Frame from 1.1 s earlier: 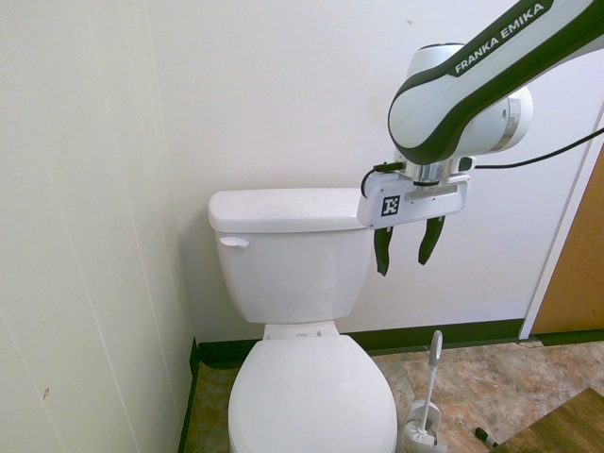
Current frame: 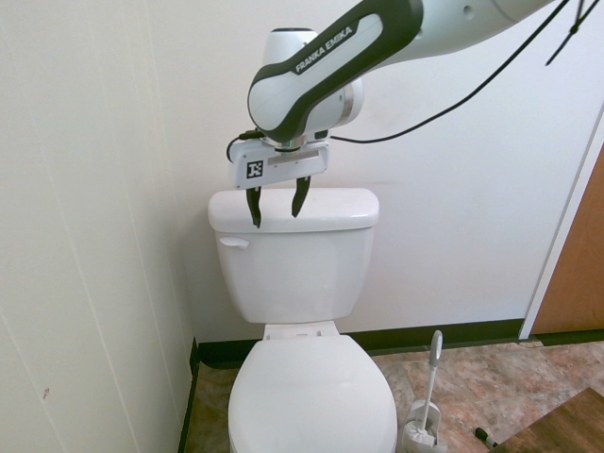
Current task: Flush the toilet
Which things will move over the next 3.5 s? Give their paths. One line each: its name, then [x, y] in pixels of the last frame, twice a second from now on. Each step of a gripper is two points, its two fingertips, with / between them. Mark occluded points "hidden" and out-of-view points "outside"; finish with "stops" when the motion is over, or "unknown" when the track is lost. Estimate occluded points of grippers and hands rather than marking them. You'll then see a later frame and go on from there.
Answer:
robot gripper: [258, 226]/[294, 216] [225, 234]/[260, 224] [212, 240]/[240, 232] [218, 236]/[233, 232] [227, 237]/[229, 237] [228, 250]/[230, 249] [227, 243]/[229, 243] [234, 225]/[236, 225]

